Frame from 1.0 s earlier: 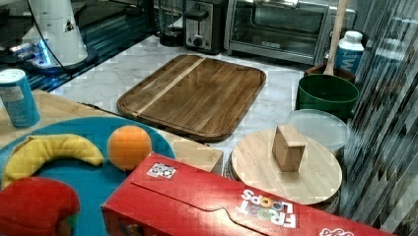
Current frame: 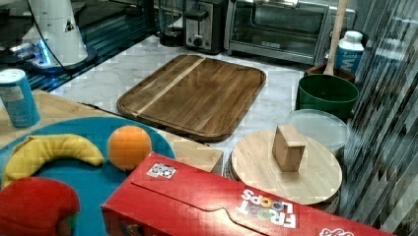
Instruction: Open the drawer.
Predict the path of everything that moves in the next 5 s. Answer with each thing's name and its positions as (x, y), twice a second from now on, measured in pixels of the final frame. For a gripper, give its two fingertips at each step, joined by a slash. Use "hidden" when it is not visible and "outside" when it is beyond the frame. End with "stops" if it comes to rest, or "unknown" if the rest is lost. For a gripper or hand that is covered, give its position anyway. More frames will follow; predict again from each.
black robot gripper: outside (179, 13)/(200, 12) (180, 30)/(201, 25) (182, 47)/(203, 38) (173, 73)/(196, 62) (162, 102)/(186, 88) (152, 122)/(178, 107) (146, 129)/(173, 117) (140, 137)/(168, 128) (135, 136)/(165, 128) (138, 131)/(169, 123)

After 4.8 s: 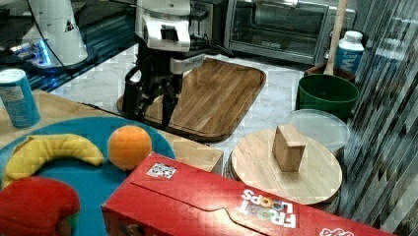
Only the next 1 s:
wooden drawer with black handle: (124, 141) (134, 131) (144, 121)
black robot gripper: (132, 135)/(164, 128) (148, 124)/(176, 116) (163, 113)/(188, 103)

